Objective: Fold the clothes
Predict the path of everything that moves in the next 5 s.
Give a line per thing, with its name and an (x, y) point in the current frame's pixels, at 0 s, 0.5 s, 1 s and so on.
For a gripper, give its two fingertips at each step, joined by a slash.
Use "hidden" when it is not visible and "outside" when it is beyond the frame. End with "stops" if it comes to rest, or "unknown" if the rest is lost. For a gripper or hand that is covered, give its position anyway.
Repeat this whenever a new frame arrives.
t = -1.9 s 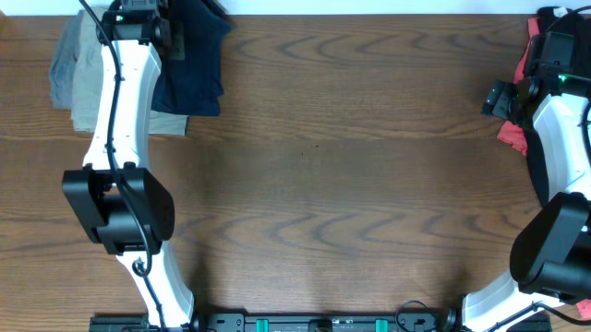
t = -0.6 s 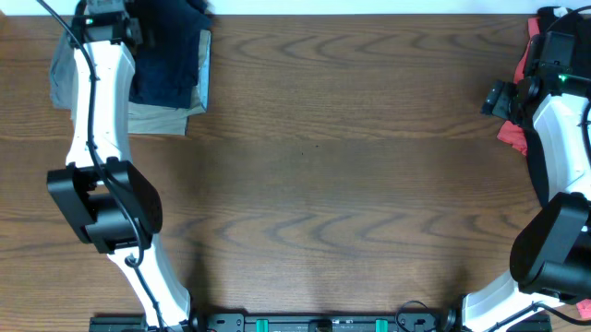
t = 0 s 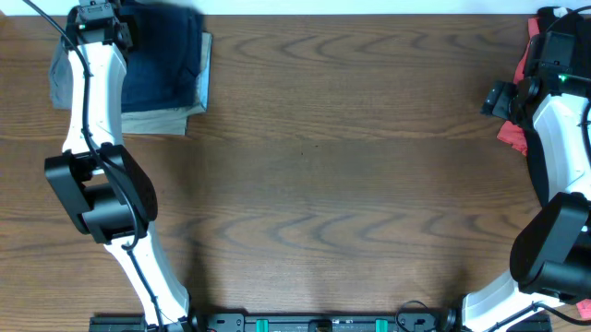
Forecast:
robot's left gripper: (93, 39)/(125, 34) (98, 41)/(125, 37) (107, 67)/(123, 65) (88, 101)/(104, 97) (76, 87)/(94, 79) (112, 116)/(145, 98) (163, 182)/(200, 174) (158, 228)/(211, 217) (161, 223)/(213, 212) (172, 189)/(218, 187) (171, 186)/(217, 187)

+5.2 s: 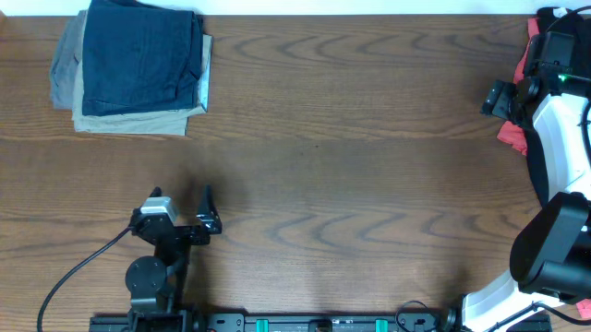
robot's right gripper: (497, 106)/(544, 123) (497, 106)/(544, 123) (497, 106)/(544, 123) (497, 106)/(544, 123) (499, 102)/(547, 120) (513, 72)/(579, 93) (474, 164)/(535, 175) (432, 187)/(483, 185) (426, 183)/(474, 180) (431, 185)/(481, 183) (431, 185)/(481, 183)

